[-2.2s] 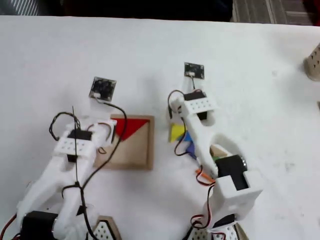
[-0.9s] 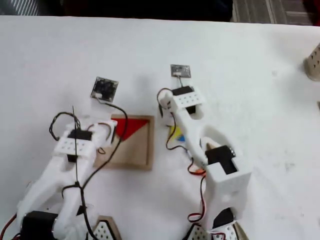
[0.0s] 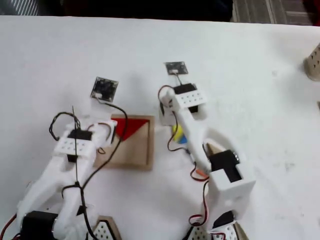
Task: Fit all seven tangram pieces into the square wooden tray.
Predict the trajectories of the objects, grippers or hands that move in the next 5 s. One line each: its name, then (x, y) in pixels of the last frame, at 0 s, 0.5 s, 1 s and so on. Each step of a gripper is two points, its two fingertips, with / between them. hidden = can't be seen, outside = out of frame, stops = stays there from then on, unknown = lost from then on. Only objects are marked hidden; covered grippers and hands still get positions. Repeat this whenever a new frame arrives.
yellow triangle piece: (182, 127) (184, 127) (186, 125) (187, 124) (188, 124) (190, 121) (191, 118) (191, 116) (192, 114) (192, 112) (192, 111)
right gripper: (173, 125)/(181, 123) (176, 126)/(184, 124) (179, 122)/(188, 120) (180, 122)/(188, 120) (179, 123)/(188, 120) (177, 123)/(188, 119) (178, 117)/(188, 113) (180, 117)/(189, 111) (182, 118)/(190, 111) (186, 112)/(194, 106) (189, 110)/(198, 104)

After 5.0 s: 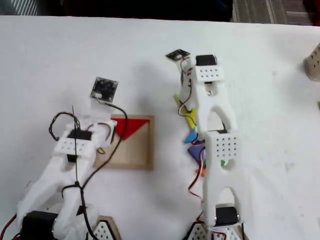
yellow triangle piece: (192, 111) (192, 111) (192, 111) (191, 111) (191, 111) (191, 111) (190, 112) (190, 113) (192, 115) (194, 118) (195, 120)
right gripper: (189, 110)/(198, 104) (189, 111)/(197, 105) (188, 111)/(196, 105) (187, 112)/(196, 105) (186, 112)/(195, 106) (185, 113)/(194, 106) (182, 116)/(192, 109) (181, 118)/(190, 110) (182, 115)/(193, 108) (184, 116)/(197, 109) (185, 118)/(199, 113)

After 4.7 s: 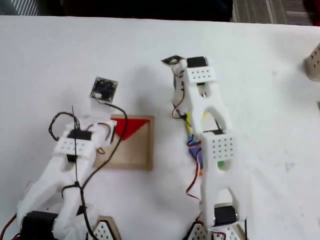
yellow triangle piece: (194, 119) (195, 120) (195, 120) (195, 120) (195, 120) (195, 120) (196, 119) (196, 118) (186, 122) (180, 128) (185, 129)
left gripper: (102, 136)/(109, 137) (102, 136)/(109, 137) (102, 136)/(109, 137) (102, 136)/(109, 137) (101, 136)/(108, 137) (101, 136)/(107, 137) (101, 136)/(107, 137) (101, 136)/(107, 137) (88, 134)/(95, 135) (64, 131)/(71, 129) (53, 130)/(59, 127)
right gripper: (185, 118)/(198, 110) (185, 119)/(199, 114) (185, 119)/(200, 113) (185, 119)/(200, 113) (185, 119)/(200, 113) (185, 118)/(201, 113) (186, 117)/(202, 113) (186, 115)/(202, 111) (175, 119)/(191, 115) (149, 130)/(163, 124) (150, 130)/(164, 123)

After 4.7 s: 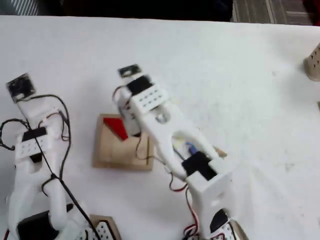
yellow triangle piece: (182, 130) (187, 129) (192, 126) (199, 122) (203, 123) (207, 124) (201, 124) (187, 122) (159, 132) (134, 143) (129, 144)
right gripper: (137, 134)/(150, 128) (158, 126)/(173, 120) (177, 121)/(193, 114) (185, 126)/(199, 117) (189, 124)/(203, 116) (193, 123)/(206, 115) (188, 120)/(200, 114) (176, 118)/(189, 113) (148, 128)/(161, 123) (122, 143)/(135, 133) (122, 134)/(137, 122)

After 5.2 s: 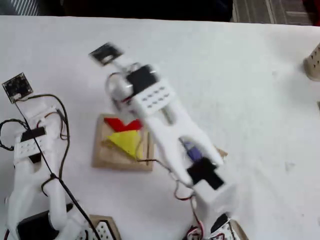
left gripper: (52, 130)/(58, 127) (90, 130)/(102, 130) (127, 144)/(139, 146) (110, 146)/(120, 146) (103, 146)/(112, 146) (102, 144)/(110, 144) (101, 143)/(109, 143) (105, 146)/(113, 146) (105, 143)/(111, 143) (99, 134)/(106, 134) (126, 149)/(134, 151)
right gripper: (126, 122)/(143, 111) (166, 134)/(177, 129) (182, 140)/(190, 138) (184, 137)/(192, 135) stops

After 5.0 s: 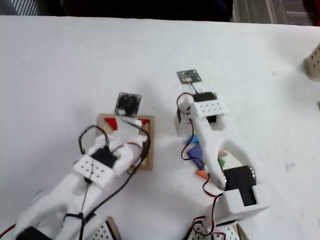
left gripper: (126, 149)/(134, 151) (122, 148)/(130, 150) (118, 148)/(126, 149) (114, 147)/(122, 148) (116, 143)/(126, 144) (117, 140)/(130, 140) (113, 143)/(121, 143) (107, 143)/(116, 144) (113, 149)/(120, 150) (106, 144)/(113, 144) (102, 142)/(110, 142)
right gripper: (186, 136)/(194, 133) (186, 136)/(194, 133) (186, 136)/(194, 133) (186, 136)/(194, 133) (186, 136)/(194, 134) (186, 137)/(194, 134) (186, 137)/(194, 134) (186, 137)/(194, 134) (186, 137)/(194, 134) (189, 138)/(197, 136) (194, 141)/(202, 139)

